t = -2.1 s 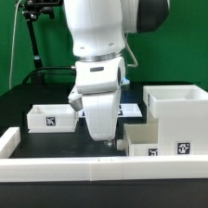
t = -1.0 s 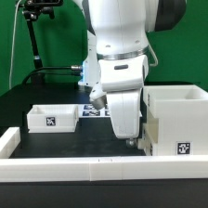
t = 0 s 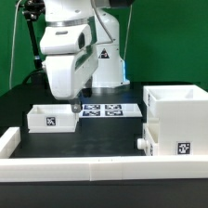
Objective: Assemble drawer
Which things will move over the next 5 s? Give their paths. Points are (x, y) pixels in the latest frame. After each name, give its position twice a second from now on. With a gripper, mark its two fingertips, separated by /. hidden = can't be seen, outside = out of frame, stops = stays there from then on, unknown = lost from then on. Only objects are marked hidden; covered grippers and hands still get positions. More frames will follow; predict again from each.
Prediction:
gripper: (77, 110)/(86, 97) (76, 110)/(88, 98) (65, 106)/(91, 99) (71, 107)/(101, 104) (70, 106)/(100, 104) (64, 110)/(92, 108) (63, 112)/(91, 111) (65, 119)/(92, 117) (64, 119)/(90, 118) (75, 119)/(79, 119) (76, 119)/(78, 119)

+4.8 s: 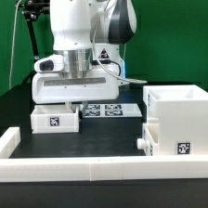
white drawer with knob: (56, 119) (58, 117) (68, 113) (79, 109) (89, 106) (98, 109) (108, 112) (116, 116) (124, 120) (127, 122) (130, 123)
gripper: (76, 119)/(78, 119) (81, 115)/(83, 115) (89, 104)/(91, 104) (89, 106)/(90, 105) (89, 103)/(90, 103) (87, 106)/(87, 106) (92, 109)/(92, 109) (95, 113)/(95, 112) (108, 117)/(108, 116) (114, 118)/(114, 117) (116, 119)/(116, 118)

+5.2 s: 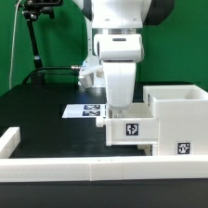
white drawer with knob: (131, 124) (130, 124) (135, 124) (137, 124) (137, 124) (137, 124) (137, 124) (137, 124) (141, 123) (159, 122) (169, 122)
gripper: (116, 119)/(116, 119) (114, 119)/(114, 119) (116, 120)/(116, 119) (120, 120)/(120, 119) (120, 115)/(119, 111) (106, 95)/(104, 86) (85, 101)/(83, 91) (78, 120)/(76, 106) (93, 127)/(92, 111) (118, 125)/(118, 108) (132, 123)/(134, 105)

